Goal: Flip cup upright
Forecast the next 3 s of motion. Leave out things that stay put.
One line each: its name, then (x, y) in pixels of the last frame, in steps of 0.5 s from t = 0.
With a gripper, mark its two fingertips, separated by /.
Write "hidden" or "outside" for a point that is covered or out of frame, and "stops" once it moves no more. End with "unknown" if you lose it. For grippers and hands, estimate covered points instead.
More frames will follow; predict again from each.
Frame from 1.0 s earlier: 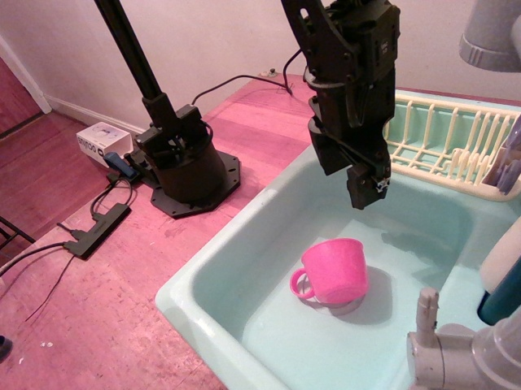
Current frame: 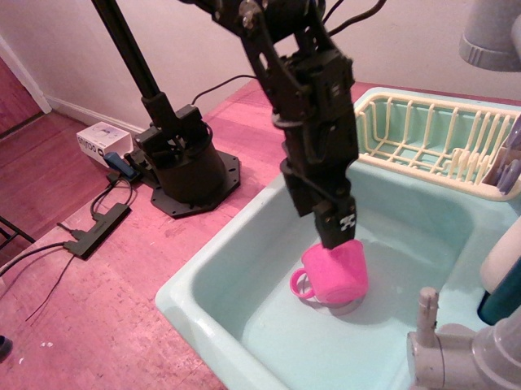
pink cup: (333, 272) (327, 275) (340, 267) (356, 276) (399, 280) (399, 275) (400, 271)
black robot gripper: (302, 214)/(329, 246) (280, 236)/(304, 268) (282, 265)/(308, 301) (306, 285)/(334, 329) (372, 224)/(409, 271) (351, 176)/(384, 223) (308, 118)/(331, 161)

